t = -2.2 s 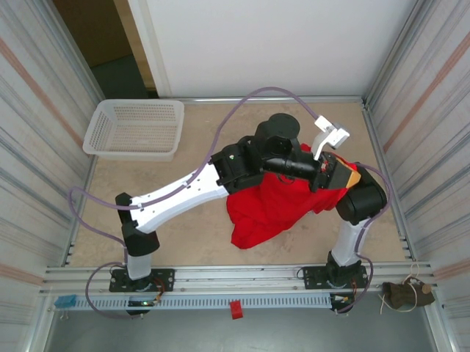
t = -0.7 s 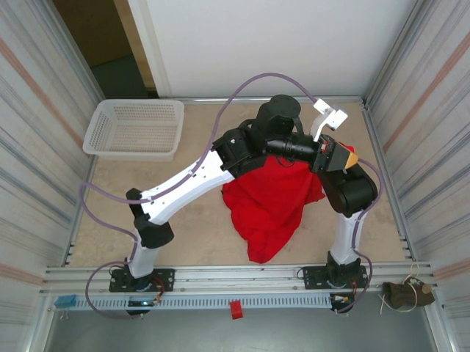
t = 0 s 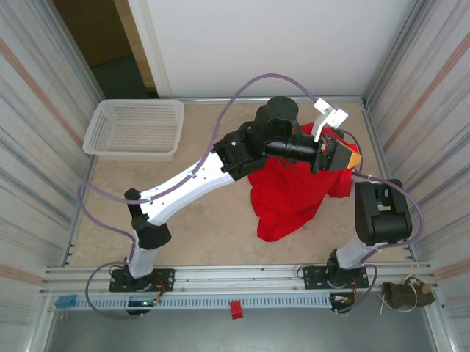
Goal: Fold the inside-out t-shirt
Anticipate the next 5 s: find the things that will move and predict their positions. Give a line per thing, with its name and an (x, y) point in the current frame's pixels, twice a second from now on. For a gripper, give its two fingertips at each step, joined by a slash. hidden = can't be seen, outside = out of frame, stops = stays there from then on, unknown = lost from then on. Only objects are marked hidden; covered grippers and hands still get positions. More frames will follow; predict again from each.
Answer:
red t-shirt: (299, 178) (299, 182) (298, 186) (294, 180) (290, 175) (287, 170) (284, 168) (281, 166) (287, 168) (295, 166) (295, 165)
robot's left gripper: (359, 160)/(359, 160) (360, 150)/(360, 150) (359, 153)/(359, 153) (354, 148)/(354, 148) (351, 142)/(351, 143) (323, 104)/(323, 104) (310, 78)/(310, 78) (341, 101)/(341, 101) (361, 124)/(361, 124) (368, 134)/(368, 134) (369, 134)/(369, 134)
robot's right gripper: (280, 137)/(282, 145) (277, 160)/(288, 177) (274, 162)/(288, 177) (275, 163)/(287, 175) (264, 158)/(273, 170) (268, 142)/(277, 154) (255, 156)/(265, 164) (250, 169)/(261, 177) (251, 163)/(267, 175) (264, 161)/(277, 171) (266, 162)/(266, 162)

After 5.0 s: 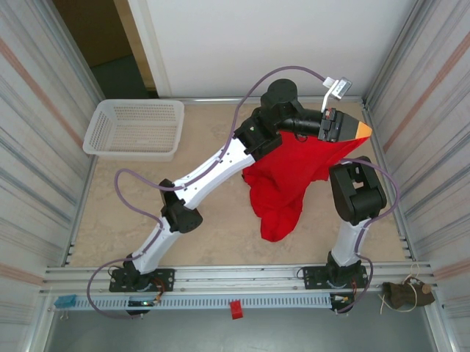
robot's left gripper: (369, 134)/(369, 134) (369, 133)/(369, 133) (366, 131)/(366, 131) (363, 126)/(363, 126) (362, 124)/(362, 124) (362, 125)/(362, 125) (361, 126)/(361, 126) (360, 124)/(360, 124) (359, 125)/(359, 125) (358, 116)/(358, 116) (358, 116)/(358, 116)
robot's right gripper: (266, 162)/(266, 162) (258, 147)/(266, 156) (260, 147)/(265, 160) (251, 148)/(255, 163) (250, 143)/(251, 156) (252, 140)/(250, 154) (245, 147)/(245, 148) (266, 140)/(266, 140) (274, 136)/(276, 141) (265, 158)/(274, 167) (256, 169)/(270, 177)

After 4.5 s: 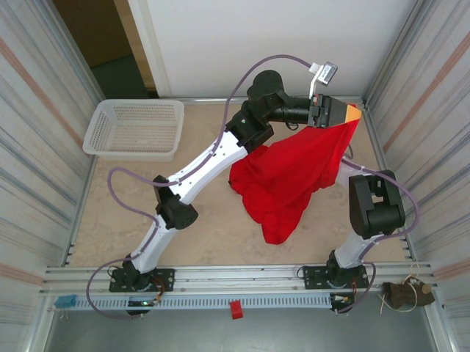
red t-shirt: (289, 172) (292, 172) (295, 172) (297, 172) (292, 174) (286, 175) (283, 178) (288, 172) (278, 159) (285, 137) (284, 128)
robot's left gripper: (358, 116)/(358, 116) (358, 116)/(358, 116) (359, 122)/(359, 122) (346, 103)/(346, 103) (341, 97)/(341, 97) (350, 109)/(350, 109) (353, 118)/(353, 118) (328, 100)/(328, 100) (246, 105)/(246, 105) (241, 126)/(251, 121) (259, 105)/(270, 109)
robot's right gripper: (264, 158)/(274, 167) (256, 169)/(271, 177) (290, 157)/(303, 170) (279, 159)/(293, 170) (264, 178)/(285, 187) (264, 176)/(285, 184) (272, 179)/(272, 179) (272, 165)/(272, 165) (278, 150)/(278, 150) (296, 94)/(296, 94) (279, 99)/(279, 99)

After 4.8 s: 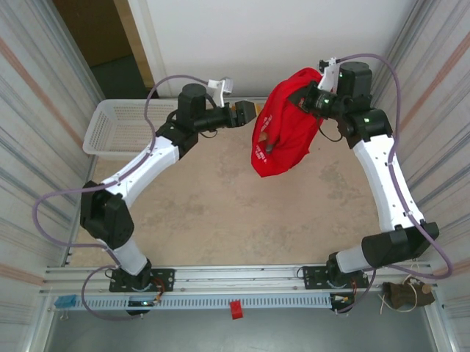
red t-shirt: (288, 122) (279, 136) (271, 149) (269, 155) (293, 131) (270, 148) (272, 152) (280, 155) (274, 149) (260, 147) (252, 151)
robot's left gripper: (249, 111)/(259, 110) (263, 108)/(274, 111) (260, 97)/(260, 97) (245, 125)/(249, 123) (232, 119)/(244, 118) (253, 126)/(265, 126) (244, 122)/(257, 122) (260, 132)/(272, 133) (264, 125)/(264, 125) (249, 101)/(249, 101) (255, 107)/(255, 107)
robot's right gripper: (286, 92)/(286, 92) (276, 106)/(276, 106) (262, 138)/(262, 138) (286, 94)/(286, 94) (288, 71)/(288, 71) (278, 83)/(278, 83) (275, 88)/(276, 88) (274, 90)/(274, 90) (298, 101)/(298, 101) (293, 127)/(304, 133) (258, 130)/(272, 129)

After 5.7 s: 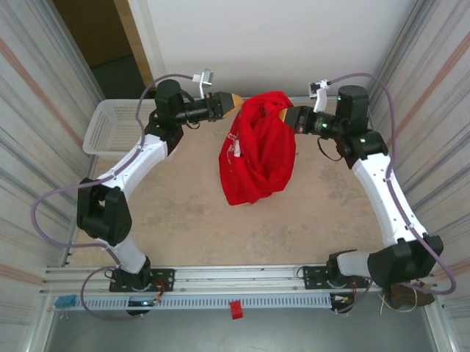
red t-shirt: (259, 150) (270, 156) (273, 158) (265, 154) (238, 150) (228, 151) (235, 155) (241, 154) (271, 138) (263, 123) (233, 160)
robot's left gripper: (240, 104)/(241, 102) (239, 126)/(247, 123) (248, 142)/(260, 145) (250, 134)/(250, 134) (237, 84)/(237, 84) (244, 94)/(245, 94) (248, 102)/(248, 102) (237, 110)/(237, 110) (225, 103)/(225, 103) (217, 66)/(217, 66) (213, 89)/(220, 88)
robot's right gripper: (282, 113)/(282, 113) (284, 113)/(284, 113) (284, 111)/(284, 111) (287, 116)/(288, 116) (299, 123)/(312, 127) (270, 121)/(284, 123) (252, 113)/(266, 114) (262, 114)/(262, 114) (299, 96)/(299, 96) (316, 64)/(316, 64) (296, 111)/(296, 111)

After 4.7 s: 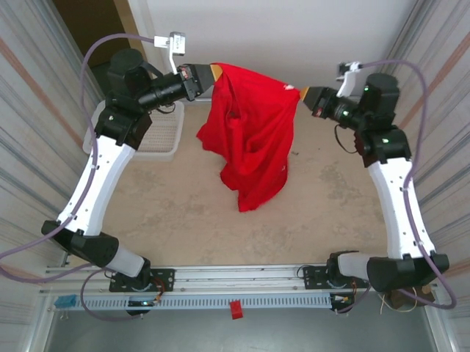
red t-shirt: (252, 133) (221, 178) (224, 179) (226, 179) (245, 179) (249, 183) stops
robot's left gripper: (219, 69)/(219, 69) (215, 124)/(219, 122) (210, 166)/(221, 164) (218, 179)/(218, 179) (223, 162)/(223, 162) (216, 172)/(229, 174) (242, 178)/(254, 187) (246, 179)/(258, 189) (255, 181)/(256, 182) (256, 145)/(256, 145) (259, 142)/(259, 142)
robot's right gripper: (304, 91)/(304, 91) (278, 126)/(281, 127) (232, 163)/(248, 164) (247, 160)/(247, 160) (277, 150)/(277, 150) (276, 161)/(276, 161) (274, 159)/(274, 159) (272, 157)/(272, 157) (271, 157)/(271, 157) (272, 154)/(281, 158) (263, 159)/(277, 159)

